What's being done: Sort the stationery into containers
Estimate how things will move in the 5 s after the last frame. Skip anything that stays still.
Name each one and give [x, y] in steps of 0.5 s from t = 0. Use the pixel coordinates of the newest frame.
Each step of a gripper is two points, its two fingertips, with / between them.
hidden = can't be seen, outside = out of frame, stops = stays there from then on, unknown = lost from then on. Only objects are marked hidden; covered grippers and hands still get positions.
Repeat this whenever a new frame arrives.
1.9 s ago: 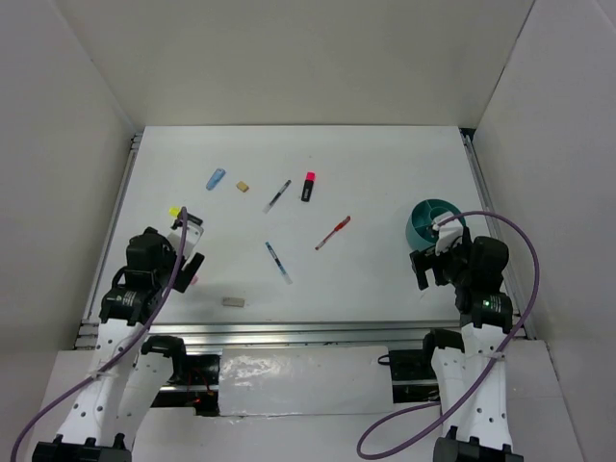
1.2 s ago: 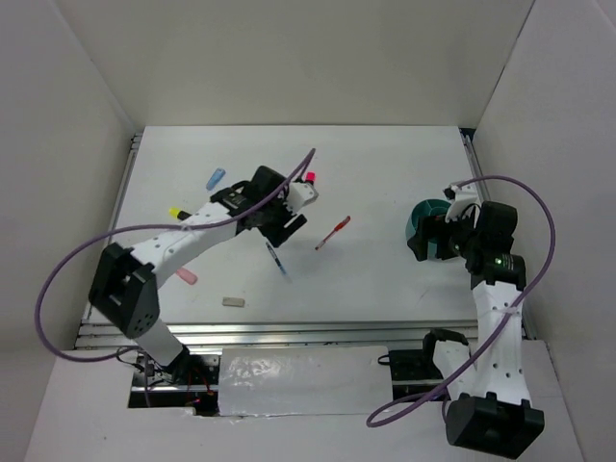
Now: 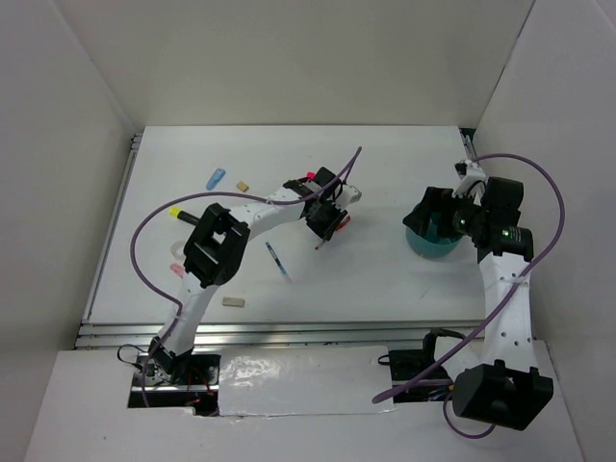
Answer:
red pen: [333, 233] [319, 240] [324, 196] [326, 201] [328, 201] [331, 198] [409, 180] [451, 203] [448, 210] [447, 214] [447, 216]
robot's left gripper: [325, 235]/[330, 239] [312, 244]/[312, 244] [316, 204]/[316, 204] [319, 210]/[319, 210] [323, 208]/[323, 208] [326, 209]/[326, 209] [263, 181]/[286, 192] [242, 192]/[267, 206] [255, 219]/[265, 243] [282, 228]/[271, 250] [282, 251]/[270, 263]
robot's right gripper: [406, 219]/[432, 220] [402, 201]/[426, 201] [368, 189]/[381, 186] [351, 187]/[361, 183] [345, 181]/[352, 179] [343, 180]/[344, 179] [424, 163]/[425, 163] [458, 185]/[459, 185] [452, 194]/[455, 193] [444, 196]/[458, 194] [439, 187]/[453, 184]

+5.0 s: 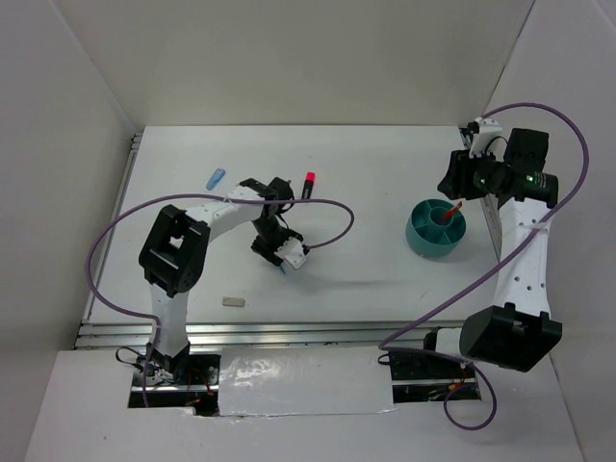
blue pen: [278, 263] [278, 263] [311, 214] [334, 227] [337, 215] [347, 213] [427, 201] [445, 206] [448, 213] [446, 217] [445, 222]
robot's left gripper: [283, 249]/[271, 262] [274, 261]/[274, 261] [310, 216]/[310, 216] [332, 230]/[332, 230] [336, 217]/[336, 217] [328, 205]/[343, 231] [295, 184]/[316, 207] [284, 187]/[307, 208] [269, 189]/[292, 206] [270, 187]/[285, 199] [274, 184]/[284, 191]
robot's right gripper: [440, 187]/[454, 184] [425, 194]/[437, 192] [377, 193]/[393, 190] [355, 193]/[366, 193] [350, 202]/[354, 201] [355, 200]/[356, 200] [442, 181]/[444, 181] [456, 202]/[458, 201] [449, 206]/[456, 205] [447, 202]/[458, 201] [442, 191]/[453, 188]

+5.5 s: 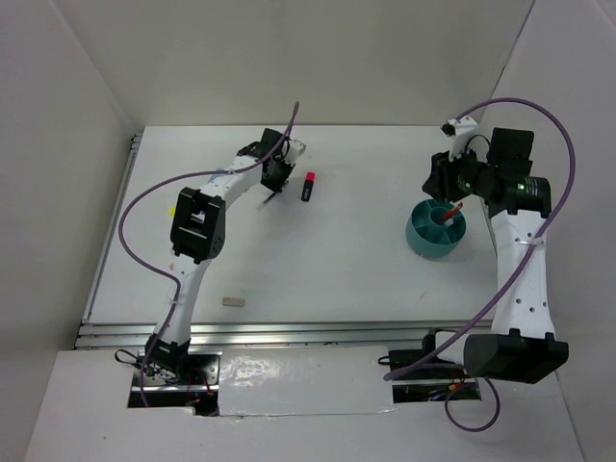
black pen: [272, 195] [257, 162] [255, 147] [259, 148] [276, 189] [289, 224] [291, 229] [295, 226] hidden [415, 180] [446, 177]
robot's left gripper: [278, 190]/[278, 190] [256, 146]/[256, 146] [241, 113]/[241, 113] [251, 133]/[251, 133] [274, 179]/[274, 179] [291, 213]/[291, 213] [293, 217]/[293, 217] [284, 229]/[291, 203] [225, 155]/[243, 142] [214, 171]/[244, 172] [217, 172]/[249, 176]
robot's right gripper: [424, 187]/[434, 182] [373, 183]/[395, 167] [311, 164]/[323, 156] [286, 177]/[304, 156] [294, 232]/[301, 202] [284, 250]/[284, 231] [281, 246]/[280, 240] [282, 244]/[282, 241] [329, 180]/[331, 176] [414, 159]/[418, 157] [451, 152]/[455, 151]

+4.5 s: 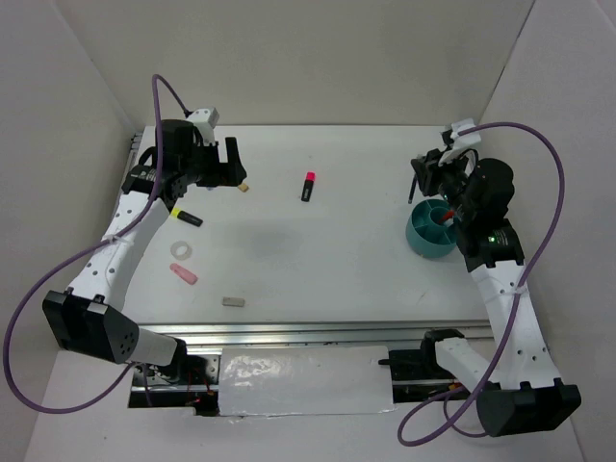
black pen: [415, 180] [447, 177] [471, 182] [461, 188] [448, 201] [448, 201] [448, 203] [448, 213] [444, 220] stops
robot's left gripper: [214, 171]/[244, 172] [217, 172]/[249, 176] [219, 172]/[250, 177] [215, 172]/[246, 176] [214, 177]/[245, 180] [214, 177]/[245, 180] [213, 178]/[244, 181] [203, 180]/[233, 181] [168, 205]/[194, 208] [181, 219]/[205, 212] [190, 221]/[207, 215]
robot's right gripper: [414, 159]/[418, 157] [451, 152]/[455, 151] [484, 156]/[488, 156] [466, 164]/[470, 164] [451, 180]/[454, 179] [452, 179]/[455, 179] [452, 178]/[456, 178] [442, 182]/[457, 180] [424, 177]/[444, 171] [417, 184]/[438, 178] [415, 187]/[435, 180]

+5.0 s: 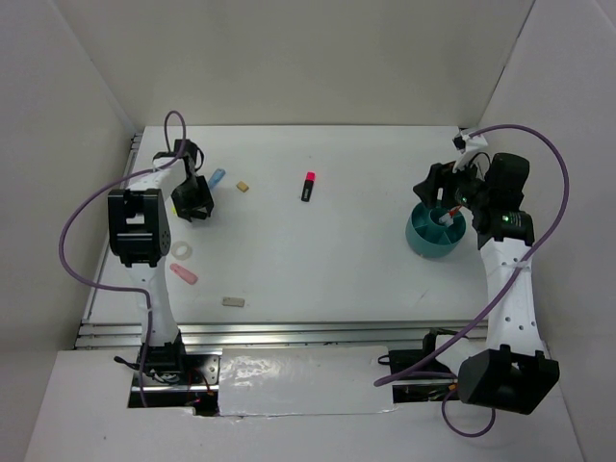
yellow-capped highlighter: [189, 213] [190, 210] [210, 210] [230, 216] [274, 190] [309, 192] [312, 197] [390, 187] [466, 208] [484, 211] [474, 196]
robot's left gripper: [189, 221]/[207, 215] [178, 215]/[201, 206] [199, 215]/[214, 212] [220, 214]/[228, 214] [263, 197]/[271, 200] [305, 199]/[312, 207] [310, 197]/[317, 205] [291, 184]/[317, 207] [277, 183]/[305, 203] stops
robot's right gripper: [415, 187]/[435, 180] [408, 189]/[427, 181] [401, 190]/[420, 182] [388, 194]/[405, 185] [358, 172]/[372, 169] [323, 174]/[334, 173] [318, 182]/[323, 181] [377, 168]/[379, 168] [496, 200]/[500, 201] [496, 203]/[499, 204] [482, 183]/[486, 184]

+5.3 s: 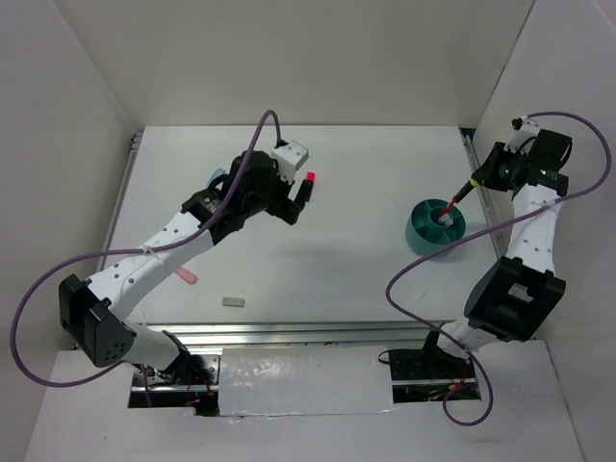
yellow-capped highlighter: [467, 189] [457, 188] [450, 188] [448, 188] [446, 191] [445, 195] [439, 203] [435, 208] stops
pink-capped highlighter: [308, 187] [308, 187] [308, 187] [308, 187] [308, 187] [308, 187] [308, 187] [308, 187] [307, 188] [304, 189] [295, 205]
robot's left gripper: [276, 185]/[304, 204] [277, 186]/[304, 205] [278, 187]/[305, 207] [278, 188]/[305, 207] [278, 188]/[305, 208] [277, 188]/[304, 208] [277, 188]/[303, 203] [287, 182]/[311, 193] [295, 189]/[317, 196] [297, 190]/[305, 192] [302, 194]/[311, 198]
robot's right gripper: [475, 176]/[478, 176] [465, 170]/[469, 170] [456, 176]/[459, 176] [453, 176]/[456, 176] [450, 179]/[453, 179] [448, 183]/[451, 183] [445, 185]/[454, 185] [442, 179]/[453, 180] [441, 160]/[467, 162] [426, 159]/[451, 160] [385, 169]/[404, 175]

